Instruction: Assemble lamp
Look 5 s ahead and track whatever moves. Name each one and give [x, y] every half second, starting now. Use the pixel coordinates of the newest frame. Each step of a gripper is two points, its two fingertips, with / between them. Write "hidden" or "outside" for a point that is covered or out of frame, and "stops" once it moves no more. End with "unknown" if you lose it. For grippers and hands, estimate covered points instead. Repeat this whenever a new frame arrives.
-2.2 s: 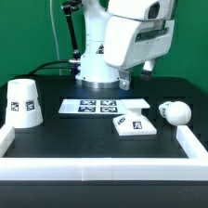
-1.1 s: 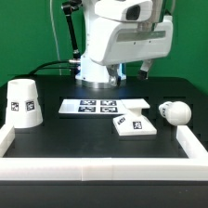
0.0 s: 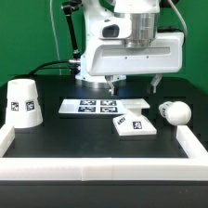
white lamp base: [135, 119] [135, 119] [135, 119] [135, 119] [134, 119] [136, 120] [144, 127] [154, 137] [163, 144] [168, 149] [168, 147]
gripper: [117, 94]/[148, 93] [117, 96]/[148, 94] [119, 102]/[149, 100] [119, 107]/[149, 104] [123, 106]/[145, 104] [123, 107]/[146, 104] [132, 114]/[157, 112] [142, 124]/[169, 122] [153, 131]/[181, 128] [153, 134]/[187, 130] [153, 126]/[189, 122]

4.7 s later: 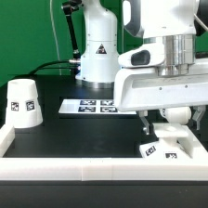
gripper: [153, 133]/[190, 129] [151, 112]/[184, 108] [165, 89]/[193, 86] [171, 92]/[196, 89] [171, 104]/[195, 99] [169, 104]/[193, 99] [165, 104]/[189, 99] [162, 102]/[188, 98] [163, 107]/[189, 103] [163, 115]/[188, 112] [164, 118]/[186, 115]

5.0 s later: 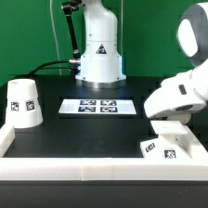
white light bulb: [176, 113] [174, 112] [158, 85] [153, 82] [148, 78] [143, 74] [143, 72] [150, 72] [160, 74] [173, 78] [172, 88]
gripper: [164, 118]/[186, 115] [162, 117]/[182, 113] [144, 90]/[166, 84] [145, 95]/[167, 88] [134, 76]/[159, 71] [131, 77]/[155, 73] [129, 72]/[155, 70] [135, 72]/[162, 71] [155, 71]/[184, 69] [158, 79]/[186, 76] [157, 88]/[186, 85]

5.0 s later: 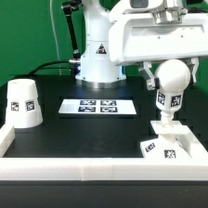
white lamp base: [168, 146] [166, 145] [163, 144] [162, 144] stops
white light bulb: [172, 88] [171, 92] [170, 94] [171, 92] [168, 87] [165, 86] [162, 85] [159, 86] [165, 89] [169, 92] [168, 97]
gripper: [157, 88]/[186, 85] [157, 93]/[185, 89] [156, 95]/[185, 92] [160, 92]/[188, 90] [150, 90]/[179, 91] [148, 82]/[178, 84] [146, 84]/[176, 84] [144, 85]/[174, 85] [153, 86]/[182, 85] [155, 92]/[184, 91] [154, 98]/[183, 97]

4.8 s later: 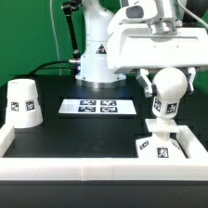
white lamp base: [161, 144] [161, 143] [161, 143] [161, 143] [161, 143] [161, 143] [161, 143] [161, 143] [163, 144] [166, 144] [167, 143]
white light bulb: [168, 96] [169, 99] [165, 98] [162, 98] [161, 98] [160, 98] [160, 98] [161, 97] [163, 97] [166, 98] [168, 98]
gripper: [155, 96]/[183, 95] [154, 99]/[182, 97] [150, 99]/[185, 97] [146, 83]/[180, 82] [148, 86]/[182, 83] [144, 91]/[177, 83] [145, 96]/[177, 88] [146, 96]/[173, 90] [150, 95]/[182, 91] [151, 93]/[182, 93] [157, 92]/[182, 94]

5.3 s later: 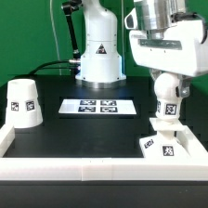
white lamp base: [166, 142] [166, 141] [165, 141] [165, 140] [165, 140] [165, 140] [165, 140] [165, 140] [165, 140] [165, 139] [164, 137]
gripper: [163, 90]/[180, 95] [166, 89]/[173, 97] [164, 88]/[179, 97] [155, 91]/[185, 93] [150, 91]/[188, 87] [149, 94]/[187, 87] [154, 96]/[179, 87] [164, 95]/[174, 87] [166, 97]/[167, 89] [162, 96]/[168, 90] [159, 94]/[181, 89]

